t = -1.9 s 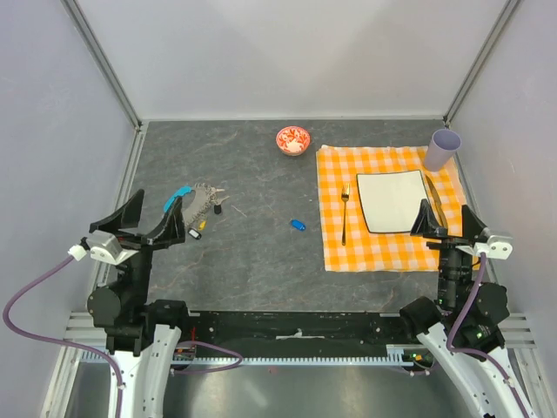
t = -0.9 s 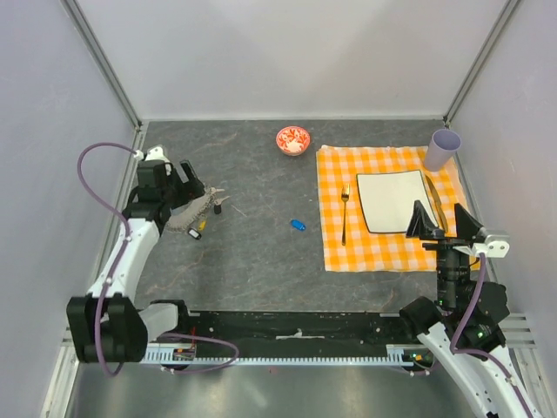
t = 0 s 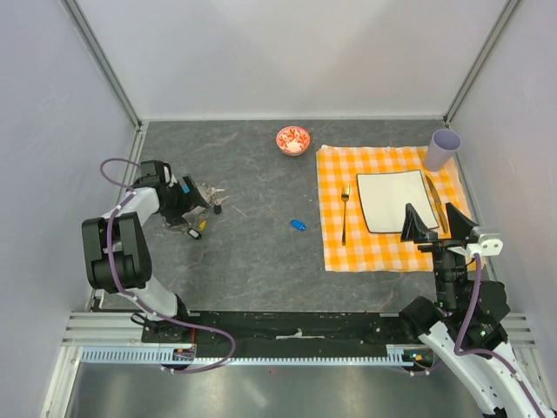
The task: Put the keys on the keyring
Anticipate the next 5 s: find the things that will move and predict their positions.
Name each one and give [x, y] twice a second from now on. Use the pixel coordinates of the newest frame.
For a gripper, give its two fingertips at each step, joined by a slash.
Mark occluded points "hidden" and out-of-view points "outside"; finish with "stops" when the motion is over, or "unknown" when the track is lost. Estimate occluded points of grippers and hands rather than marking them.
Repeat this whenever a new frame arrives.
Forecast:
large metal keyring with blue handle and tags: [191, 208] [196, 212] [215, 222] [224, 226] stops
robot's left gripper: [187, 221]/[207, 206] [206, 227]/[226, 214] [235, 234]/[256, 224] [224, 223]/[247, 218] [216, 226]/[229, 228] [221, 234]/[232, 237] [230, 233]/[230, 233] [231, 245]/[232, 245] [230, 243]/[233, 242] [226, 243]/[230, 241] [221, 240]/[230, 236]

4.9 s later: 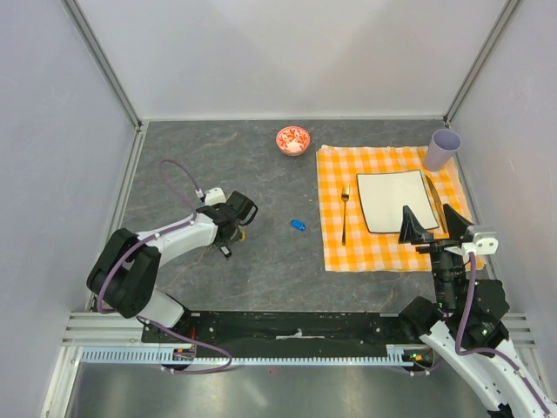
large metal keyring with blue handle and tags: [222, 225] [222, 225] [222, 225] [221, 225] [221, 225] [221, 225] [221, 225] [220, 222] [221, 215] [234, 233] [257, 244]
robot's left gripper: [221, 240]/[230, 236] [223, 240]/[228, 237] [223, 241]/[227, 240] [221, 240]/[224, 239] [222, 238]/[224, 238] [225, 237]/[226, 236] [223, 237]/[225, 236] [222, 235]/[222, 235] [208, 202]/[208, 202] [231, 213]/[231, 213] [260, 229]/[260, 229]
robot's right gripper: [406, 205]/[443, 202] [406, 205]/[443, 202] [406, 205]/[443, 202] [405, 205]/[442, 202] [405, 205]/[442, 202] [405, 205]/[442, 202] [405, 205]/[442, 202] [405, 205]/[442, 202] [393, 205]/[429, 197] [318, 224]/[340, 204] [293, 238]/[304, 212]

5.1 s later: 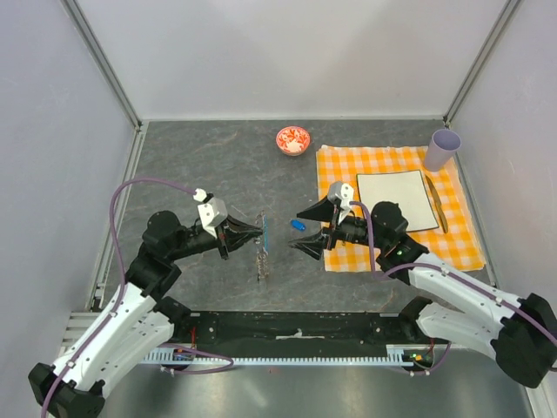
robot's left gripper: [262, 230]/[262, 230] [268, 235]/[268, 235] [268, 234]/[268, 234] [266, 235]/[266, 235] [261, 232]/[263, 240] [262, 233]/[264, 242] [258, 230]/[261, 245] [262, 221]/[264, 235] [264, 226]/[265, 228] [263, 228]/[263, 228] [257, 231]/[257, 231]
robot's right gripper: [289, 242]/[297, 214] [281, 236]/[282, 220] [269, 239]/[268, 234] [267, 239]/[267, 239] [268, 241]/[268, 241] [267, 235]/[267, 235] [269, 233]/[269, 233] [267, 224]/[267, 224] [267, 225]/[267, 225] [266, 226]/[266, 226] [263, 236]/[262, 217]

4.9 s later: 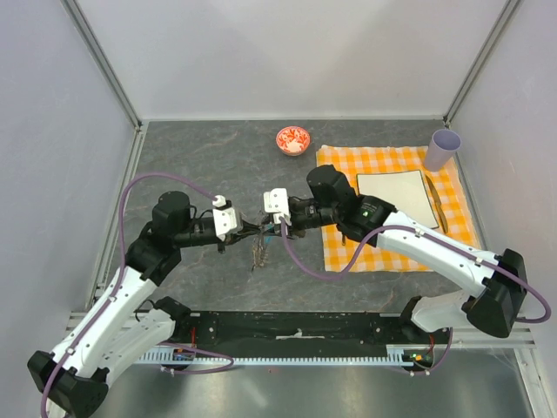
large metal keyring with blue handle and tags: [261, 241] [252, 238] [248, 235] [247, 235] [248, 235] [248, 235] [248, 235] [248, 235] [248, 235] [249, 236] [253, 240]
robot's left gripper: [260, 230]/[260, 230] [248, 232]/[248, 232] [244, 232]/[244, 232] [245, 233]/[245, 233] [245, 233]/[245, 233] [246, 233]/[246, 233] [246, 234]/[246, 234] [246, 234]/[246, 234] [247, 234]/[247, 234] [247, 234]/[247, 234] [250, 238]/[250, 238]
robot's right gripper: [264, 232]/[263, 223] [275, 223]/[286, 196] [284, 216]/[304, 204] [287, 211]/[295, 208] [295, 225]/[298, 223] [292, 223]/[295, 220] [289, 216]/[292, 214] [290, 219]/[293, 217] [290, 220]/[292, 218] [292, 219]/[292, 219] [292, 210]/[292, 210]

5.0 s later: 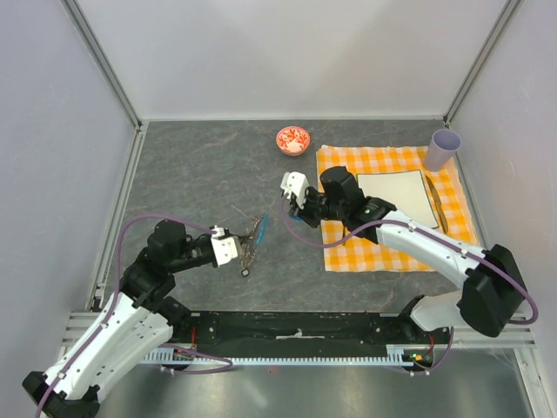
key with blue tag: [296, 216] [276, 229] [267, 237] [267, 239] [265, 239] stops
robot's right gripper: [290, 212]/[290, 212] [275, 223]/[275, 223] [270, 231]/[270, 231] [266, 233]/[266, 233] [265, 234]/[265, 234] [264, 235]/[264, 235] [264, 236]/[264, 236] [259, 237]/[259, 237] [263, 234]/[263, 234] stops

